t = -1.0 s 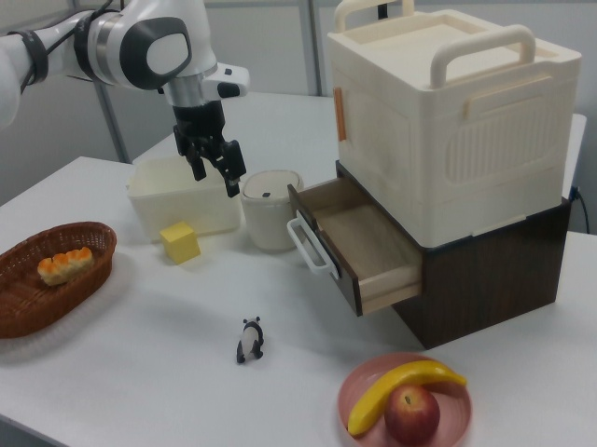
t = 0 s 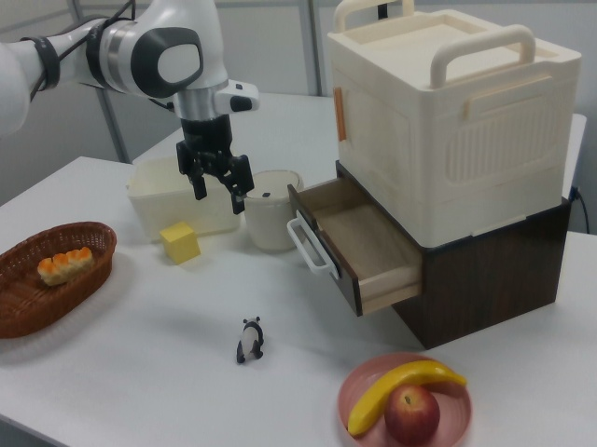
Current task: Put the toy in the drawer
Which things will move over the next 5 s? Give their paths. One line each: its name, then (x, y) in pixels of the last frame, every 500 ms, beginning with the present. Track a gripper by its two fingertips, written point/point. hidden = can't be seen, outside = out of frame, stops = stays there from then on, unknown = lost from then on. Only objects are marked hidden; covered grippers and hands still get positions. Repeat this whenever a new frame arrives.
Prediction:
panda toy: (250, 340) (250, 340) (250, 340) (250, 340) (250, 335) (247, 267) (297, 226) (336, 201) (342, 214) (347, 227) (351, 237)
gripper: (238, 212)/(203, 200) (272, 251)/(228, 242) (281, 295)/(234, 292) (273, 318)/(228, 319) (263, 335)/(238, 336) (260, 273)/(241, 272) (312, 202)/(292, 200) (357, 191)/(338, 188) (361, 224)/(341, 222) (364, 219)/(322, 214) (282, 203)/(245, 194)

